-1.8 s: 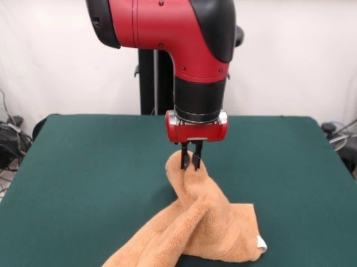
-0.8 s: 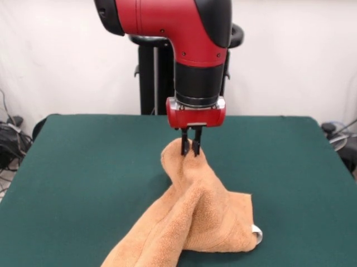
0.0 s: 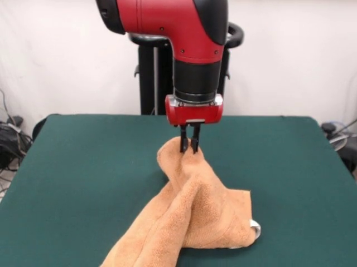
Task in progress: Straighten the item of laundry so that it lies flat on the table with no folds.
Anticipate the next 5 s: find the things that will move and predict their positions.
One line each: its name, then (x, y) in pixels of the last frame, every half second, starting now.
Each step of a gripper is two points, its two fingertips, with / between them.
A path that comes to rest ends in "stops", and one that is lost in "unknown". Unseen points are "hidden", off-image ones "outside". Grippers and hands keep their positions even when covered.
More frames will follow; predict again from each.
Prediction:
orange towel: (181, 210) (181, 199) (180, 188) (180, 180) stops
gripper: (193, 151)/(193, 151) (192, 145)/(192, 145) (190, 134)/(190, 134) (191, 128)/(191, 128) (192, 128)/(192, 128) (192, 127)/(192, 127) (192, 127)/(192, 127) (191, 127)/(191, 127) (191, 127)/(191, 127) (191, 127)/(191, 127) (195, 126)/(186, 127)

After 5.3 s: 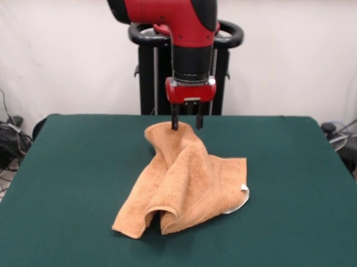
gripper: (199, 126)/(183, 128) (199, 126)/(183, 128) (201, 126)/(184, 128) (199, 125)/(182, 126) (196, 130)/(177, 131) (200, 152)/(179, 152) (213, 175)/(190, 175) (216, 183)/(193, 183) (214, 186)/(191, 188) (243, 184)/(223, 186) (249, 180)/(229, 182)

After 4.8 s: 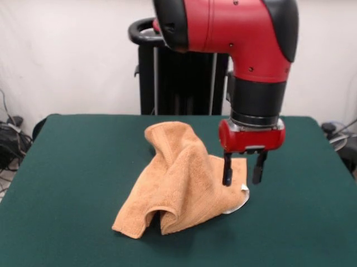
gripper: (255, 181)/(236, 183) (229, 180)/(208, 182) (238, 180)/(217, 181) (241, 181)/(221, 183) (227, 181)/(207, 182) (223, 185)/(204, 186) (232, 197)/(213, 198) (233, 203)/(213, 205) (234, 206)/(214, 207) (231, 204)/(211, 206) (231, 190)/(211, 192)

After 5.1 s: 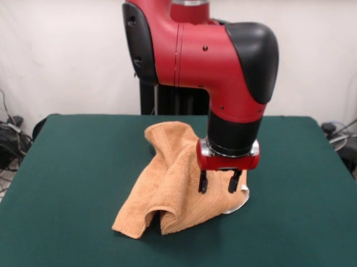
gripper: (231, 190)/(211, 191) (230, 189)/(210, 190) (227, 191)/(206, 192) (223, 198)/(204, 199) (213, 201)/(194, 201) (209, 207)/(190, 208) (205, 209)/(196, 209) (201, 210)/(201, 210) stops

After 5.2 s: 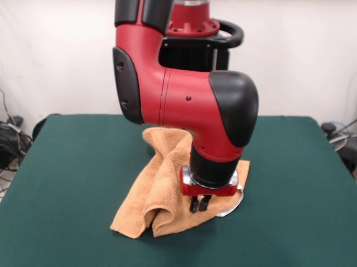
gripper: (201, 210)/(201, 210) (201, 210)/(200, 210) (203, 209)/(187, 209) (193, 208)/(193, 208) stops

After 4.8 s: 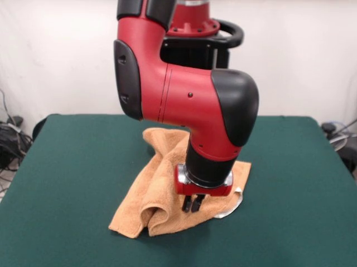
gripper: (193, 210)/(193, 210) (193, 210)/(193, 210) (193, 210)/(193, 210) (193, 210)/(193, 210) (193, 210)/(193, 210) (202, 209)/(183, 209) (202, 209)/(183, 208) (202, 211)/(183, 211) (204, 226)/(184, 226) (197, 221)/(176, 217) (183, 201)/(165, 192)

